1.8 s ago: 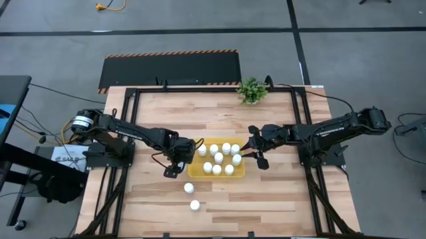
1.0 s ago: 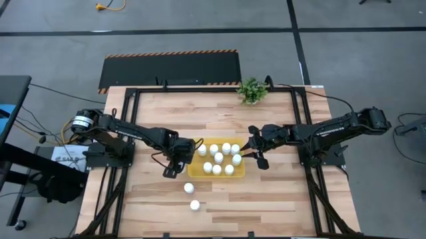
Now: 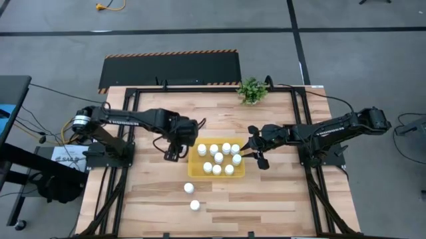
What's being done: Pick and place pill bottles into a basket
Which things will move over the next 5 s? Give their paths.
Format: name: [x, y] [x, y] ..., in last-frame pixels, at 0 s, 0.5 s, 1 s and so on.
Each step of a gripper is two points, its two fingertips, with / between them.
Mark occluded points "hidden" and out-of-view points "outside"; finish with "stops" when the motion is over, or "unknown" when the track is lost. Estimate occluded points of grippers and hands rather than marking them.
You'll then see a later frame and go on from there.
white pill bottle: [184, 151] [196, 151] [199, 153] [198, 156] [198, 157] [201, 158] stops
robot's left gripper: [185, 142]/[182, 149] [196, 144]/[193, 150] [200, 145]/[197, 152] [198, 150]/[196, 157] [200, 152]/[197, 158] [203, 152]/[200, 158] stops

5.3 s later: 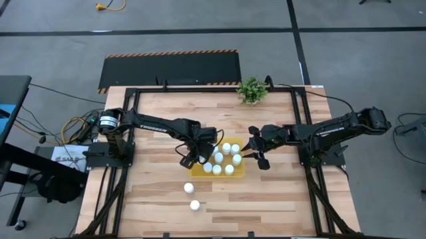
robot's left gripper: [204, 155]/[200, 161] [204, 155]/[200, 162] [204, 155]/[200, 162] [204, 156]/[200, 162] [205, 156]/[201, 162] [205, 157]/[200, 163] [205, 156]/[201, 163] [205, 154]/[199, 163] [205, 155]/[198, 164] [196, 151]/[189, 161] [181, 157]/[173, 167]

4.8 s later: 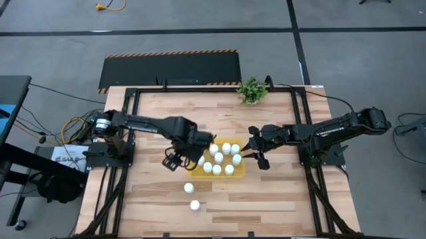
robot's left gripper: [187, 151]/[180, 161] [173, 162]/[165, 172] [172, 178]/[163, 187] [182, 175]/[174, 185] [194, 171]/[185, 180] [195, 177]/[185, 184] [196, 183]/[186, 190] stops
robot's right gripper: [242, 157]/[241, 151] [244, 163]/[242, 158] [243, 173]/[240, 168] [244, 173]/[241, 167] stops

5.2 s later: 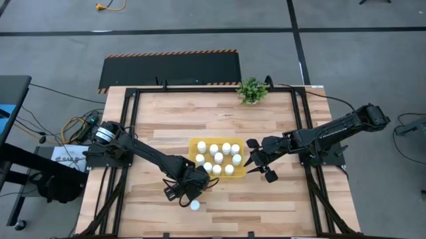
robot's left gripper: [195, 187]/[185, 193] [195, 187]/[186, 192] [193, 187]/[187, 191] [191, 185]/[185, 189] [196, 172]/[190, 176] [200, 163]/[194, 168] stops

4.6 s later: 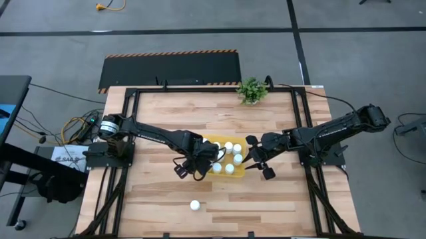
robot's left gripper: [202, 164]/[196, 169] [202, 165]/[196, 170] [202, 165]/[196, 170] [202, 165]/[196, 170] [202, 166]/[195, 171] [201, 163]/[193, 169] [185, 160]/[176, 166] [172, 174]/[163, 180] [192, 180]/[186, 189] [204, 189]/[199, 199] [206, 195]/[201, 205]
robot's right gripper: [245, 169]/[242, 163] [245, 169]/[242, 163] [245, 169]/[242, 163] [245, 169]/[242, 163] [245, 169]/[242, 163] [245, 169]/[242, 163] [244, 169]/[242, 163] [243, 169]/[241, 163] [249, 174]/[245, 169] [254, 183]/[250, 178] [258, 188]/[253, 184]

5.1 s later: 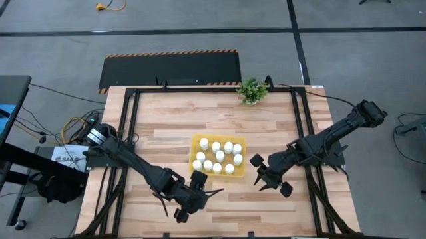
robot's left gripper: [206, 196]/[201, 206] [201, 195]/[196, 206] [200, 200]/[193, 210] [200, 202]/[193, 212] [199, 200]/[193, 210] [199, 201]/[192, 210] [201, 203]/[194, 212] [200, 201]/[193, 210] [199, 203]/[194, 210] [199, 203]/[194, 209] [200, 190]/[196, 197]

